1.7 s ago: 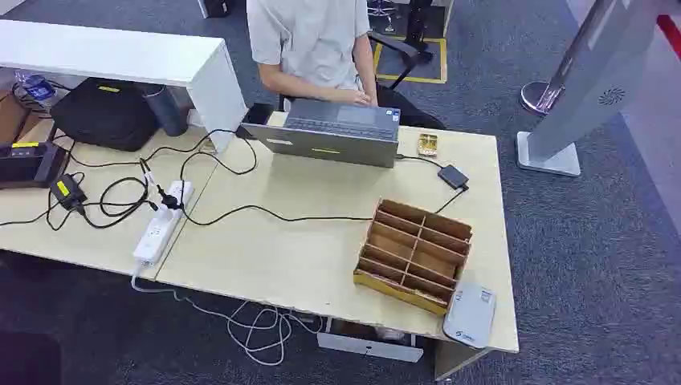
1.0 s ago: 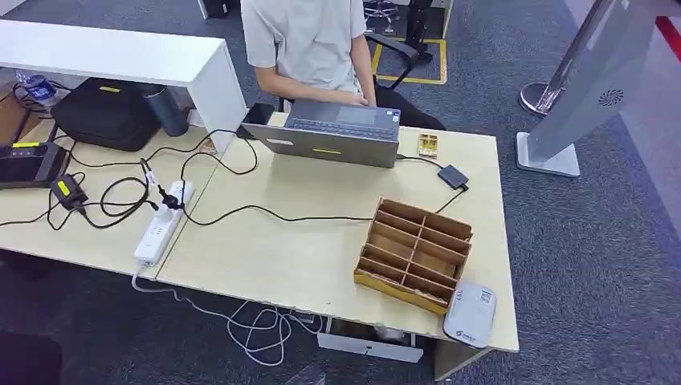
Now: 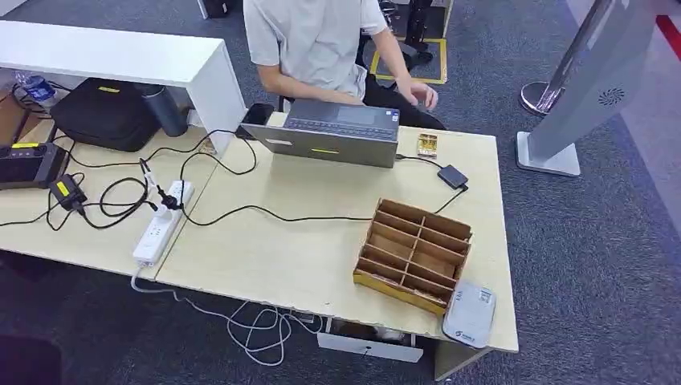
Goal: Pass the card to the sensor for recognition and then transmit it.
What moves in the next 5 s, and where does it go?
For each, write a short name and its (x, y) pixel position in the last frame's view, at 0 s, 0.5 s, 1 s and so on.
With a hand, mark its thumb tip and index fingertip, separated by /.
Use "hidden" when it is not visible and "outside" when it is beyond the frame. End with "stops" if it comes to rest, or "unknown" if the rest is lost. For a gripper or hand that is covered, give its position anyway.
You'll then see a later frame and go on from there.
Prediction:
yellow patterned card: (428, 144) (427, 130) (427, 116) (428, 113) (431, 128) (436, 139) (431, 146) (430, 145) (432, 134) (453, 137) (478, 153)
robot hand: outside outside outside outside (565, 192)/(638, 143) (455, 156)/(497, 85) (420, 161)/(445, 97) (421, 152)/(428, 122) (424, 137)/(433, 121) (444, 140)/(461, 124) (470, 154)/(489, 138)
human hand on the left: (360, 101)/(368, 108) (362, 101)/(370, 108) (364, 102)/(372, 108) (366, 102)/(374, 108) (368, 102)/(377, 107) (366, 102)/(375, 107) outside outside outside (376, 75)/(387, 85) (372, 79)/(383, 88)
human hand on the right: (414, 103)/(429, 106) (415, 105)/(428, 106) (416, 106)/(426, 105) (416, 113)/(426, 110) (417, 126)/(428, 124) (422, 136)/(433, 136) (410, 146)/(423, 147) (407, 154)/(421, 148) (393, 109)/(403, 102) (380, 80)/(388, 86) (372, 85)/(384, 99)

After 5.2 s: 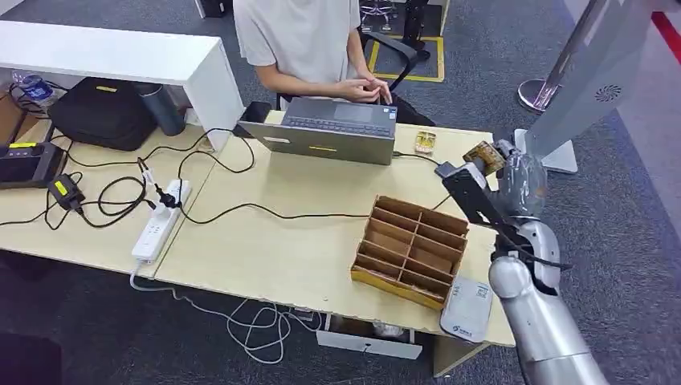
yellow patterned card: (485, 160) (485, 196) (491, 229) (497, 245) (503, 261) (501, 279) (490, 296) (487, 265) (451, 144) (419, 130) (400, 122)
robot hand: (478, 161)/(498, 145) (479, 197)/(497, 182) (485, 230)/(503, 216) (492, 246)/(510, 233) (498, 262)/(516, 250) (495, 282)/(514, 269) (484, 299)/(501, 285) (482, 267)/(499, 253) (444, 148)/(462, 128) (413, 135)/(425, 113) (393, 139)/(405, 96)
human hand on the left: (369, 82)/(380, 90) (373, 88)/(378, 102) (377, 90)/(382, 103) (376, 90)/(381, 103) (376, 90)/(381, 103) (376, 91)/(381, 103) (377, 91)/(382, 101) (370, 98)/(378, 104) (362, 100)/(370, 105) (360, 101)/(369, 106) (356, 100)/(366, 106)
human hand on the right: (368, 87)/(382, 101) (361, 90)/(373, 102) (364, 94)/(378, 103) (364, 94)/(378, 103) (364, 94)/(378, 103) (364, 91)/(377, 101) (364, 87)/(376, 97) (369, 88)/(377, 101) (393, 83)/(411, 93) (386, 106)/(403, 112) (399, 116)/(416, 122)

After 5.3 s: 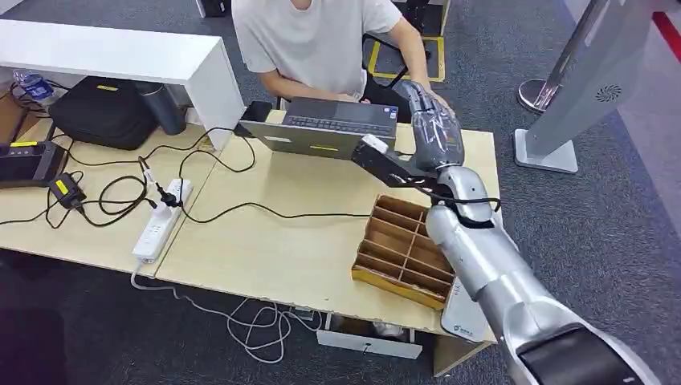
robot hand: (392, 157)/(408, 83) (401, 199)/(420, 127) (410, 240)/(433, 170) (419, 282)/(446, 214) (390, 316)/(397, 249) (371, 327)/(368, 263) (386, 313)/(386, 251) (405, 300)/(411, 240) (415, 301)/(423, 240) (416, 307)/(425, 245) (416, 312)/(425, 249)
human hand on the right: (425, 111)/(442, 119) (421, 122)/(438, 130) (418, 133)/(434, 140) (415, 144)/(430, 151) (403, 114)/(418, 119) (375, 101)/(393, 108) (367, 101)/(387, 107) stops

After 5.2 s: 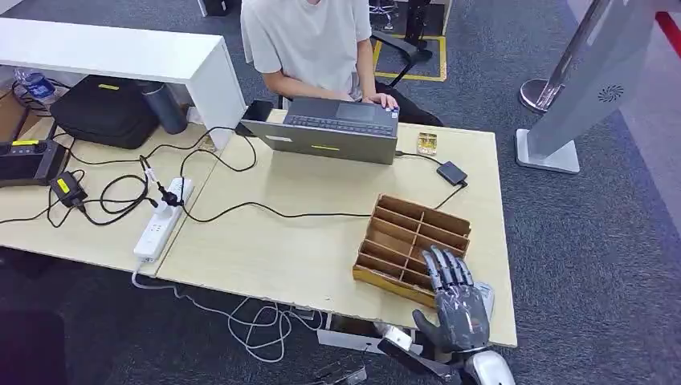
yellow patterned card: hidden hidden hidden hidden hidden hidden hidden hidden (415, 207) (406, 137) (398, 115)
robot hand: (416, 314)/(426, 251) (414, 318)/(421, 256) (414, 318)/(422, 257) (414, 318)/(422, 257) (417, 313)/(421, 263) (423, 304)/(421, 275) (423, 294)/(418, 272) (417, 256)/(419, 238) (411, 206)/(416, 188) (402, 136)/(408, 117) (397, 119)/(405, 87)
human hand on the right: (366, 101)/(385, 106) (366, 101)/(385, 106) (366, 101)/(385, 106) (366, 101)/(385, 106) (366, 101)/(385, 106) (366, 101)/(385, 106) (372, 102)/(388, 108) (401, 105)/(404, 116) (411, 110)/(410, 124) (393, 115)/(400, 132) (391, 114)/(403, 131)

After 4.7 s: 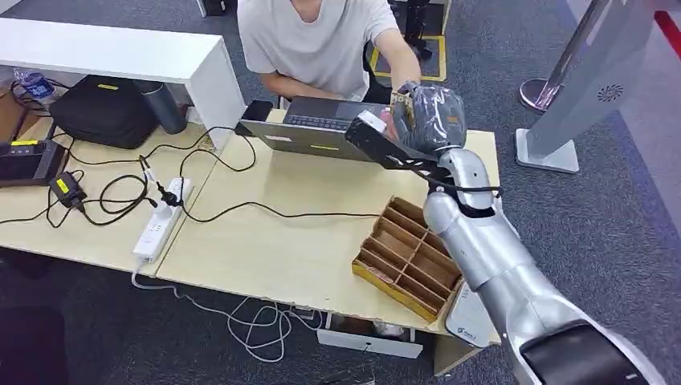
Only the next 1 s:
yellow patterned card: (402, 108) hidden (433, 139)
robot hand: (399, 107)/(405, 88) (406, 131)/(420, 76) (505, 139)/(539, 59)
human hand on the right: (386, 117)/(396, 135) (409, 107)/(423, 120) (423, 122)/(440, 130)

